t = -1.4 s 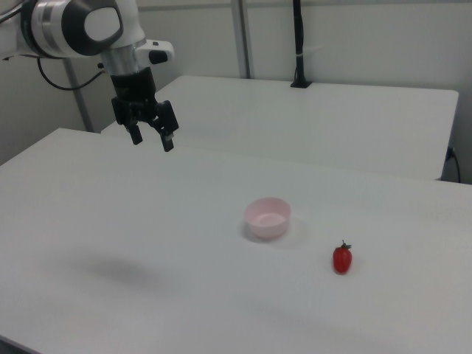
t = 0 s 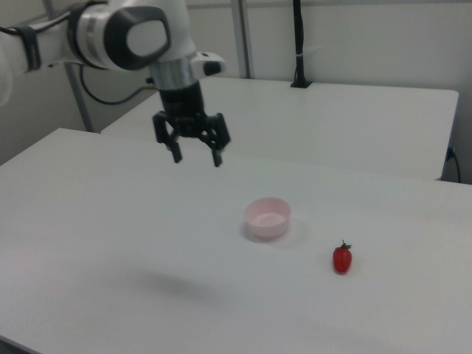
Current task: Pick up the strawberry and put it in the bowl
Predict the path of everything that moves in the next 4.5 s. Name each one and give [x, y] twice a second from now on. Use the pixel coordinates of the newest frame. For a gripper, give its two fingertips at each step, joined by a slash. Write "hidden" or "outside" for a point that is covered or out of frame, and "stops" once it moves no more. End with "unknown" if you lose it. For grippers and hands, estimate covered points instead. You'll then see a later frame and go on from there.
red strawberry: [342, 259] [342, 259] [342, 259] [342, 259] [340, 254] [327, 232] [291, 215] [269, 206] [273, 213] [277, 219]
gripper: [219, 165]/[182, 162] [293, 202]/[255, 198] [333, 229]/[296, 225] [358, 250]/[323, 246] [357, 259]/[334, 255] [339, 228]/[323, 224] [282, 196]/[269, 192] [284, 200]/[262, 193] [222, 164]/[193, 158] [174, 146]/[146, 139]

